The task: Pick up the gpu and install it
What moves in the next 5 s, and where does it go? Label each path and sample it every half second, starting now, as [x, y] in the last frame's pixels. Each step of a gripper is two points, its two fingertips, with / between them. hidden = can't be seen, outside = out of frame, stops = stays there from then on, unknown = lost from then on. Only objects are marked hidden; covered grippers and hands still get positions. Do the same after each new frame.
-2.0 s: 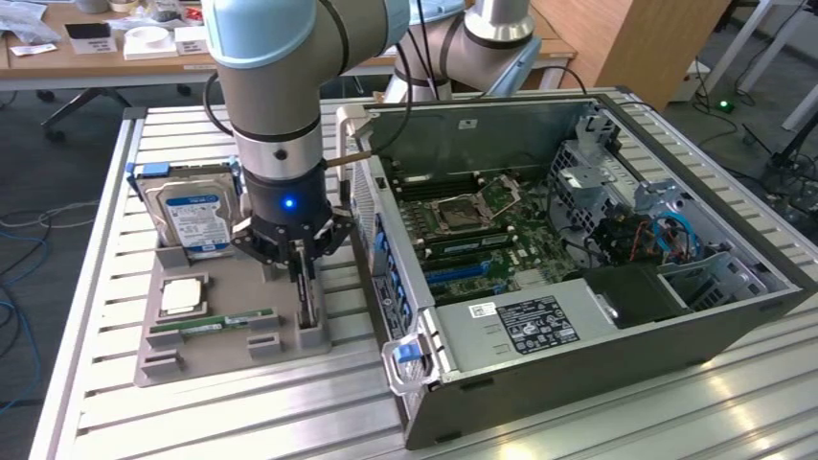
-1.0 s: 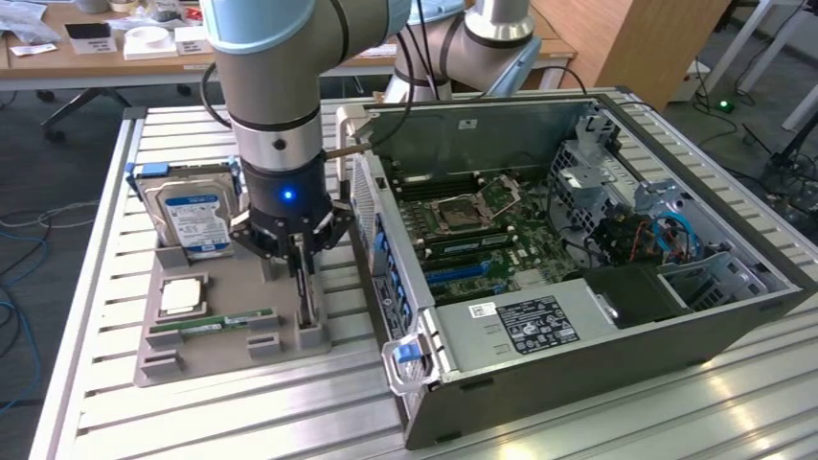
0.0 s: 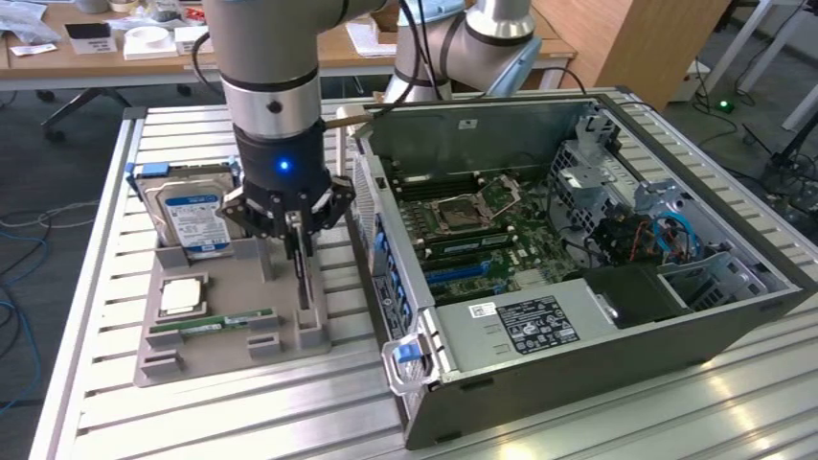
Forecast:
graphics card: [300, 257] [299, 246] [297, 235] [295, 224] [294, 210] [293, 198] [291, 188] [291, 182] [290, 175] [289, 164] [289, 155]
gripper: [306, 253]/[291, 255] [305, 242]/[290, 244] [303, 230]/[288, 232] [302, 218]/[286, 220] [301, 206]/[285, 208] [300, 194]/[283, 196] [299, 185]/[282, 186] [298, 179]/[281, 180] [298, 172]/[280, 173] [297, 162]/[279, 164] [296, 152]/[277, 154]

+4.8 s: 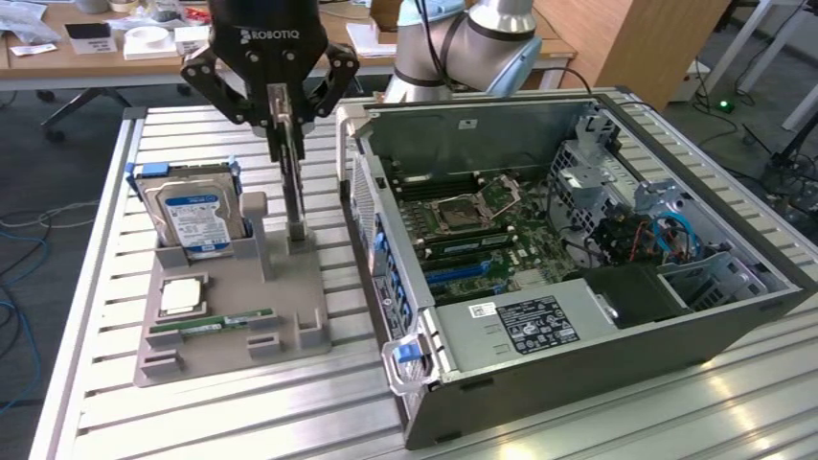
graphics card: [289, 157] [289, 153] [288, 149] [288, 144] [288, 140] [299, 138] [313, 137] [332, 134] [348, 133] [370, 132] [391, 131]
gripper: [296, 156]/[278, 158] [295, 148]/[277, 150] [295, 140]/[276, 141] [294, 139]/[275, 140] [295, 139]/[276, 140] [304, 138]/[285, 139] [318, 137]/[300, 138] [335, 135]/[317, 137] [354, 134]/[336, 135] [374, 132]/[356, 133] [393, 130]/[376, 131]

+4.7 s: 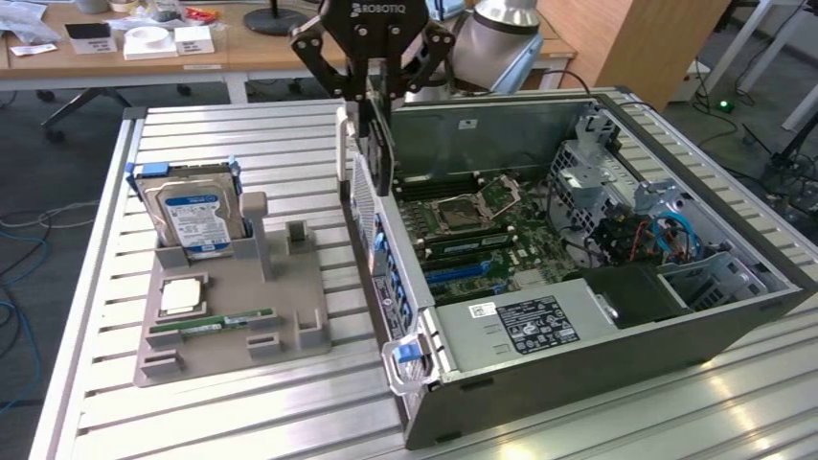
graphics card: [378, 132] [399, 130] [420, 129] [438, 128] [454, 127] [470, 126] [487, 125] [502, 123] [517, 122] [533, 121] [551, 120]
gripper: [381, 131]/[364, 132] [401, 129]/[384, 131] [420, 128]/[403, 129] [437, 126]/[421, 128] [454, 125]/[439, 126] [471, 124]/[455, 125] [487, 122]/[472, 123] [502, 121]/[488, 122] [519, 120]/[505, 121] [536, 118]/[522, 119] [554, 117]/[541, 118]

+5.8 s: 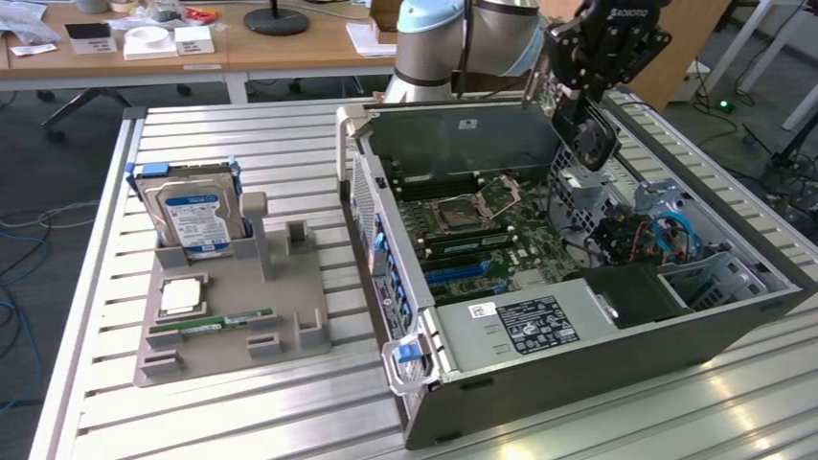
graphics card: [576, 118] [587, 116] [596, 115] [597, 116] [596, 119] [595, 124] [594, 127] stops
gripper: [581, 115]/[568, 115] [594, 113]/[582, 114] [604, 113]/[591, 114] [605, 113]/[592, 114] [603, 116]/[591, 117] [600, 123]/[588, 124] [600, 127]/[588, 128] stops

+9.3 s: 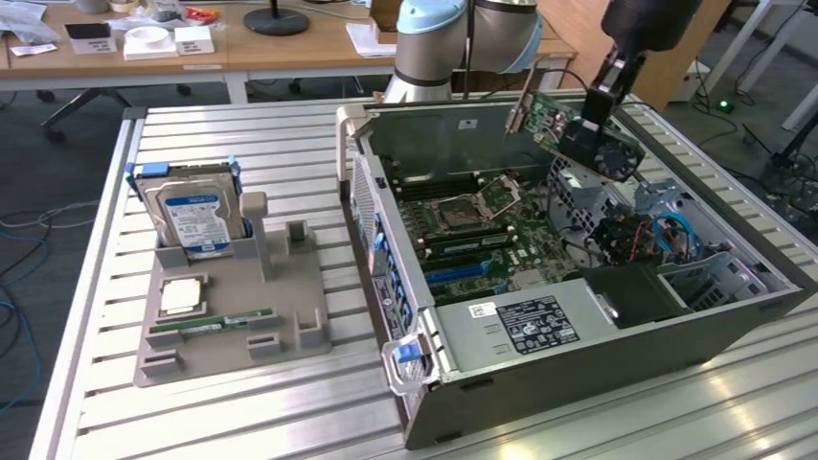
graphics card: [576, 135] [575, 137] [574, 138] [572, 140] [571, 141] [569, 143] [568, 144] [566, 146] stops
gripper: [588, 136]/[584, 142] [587, 137]/[584, 143] [585, 138]/[583, 145] [584, 139]/[583, 146] [582, 140]/[582, 148] [581, 141]/[582, 149] [579, 142]/[582, 151] stops

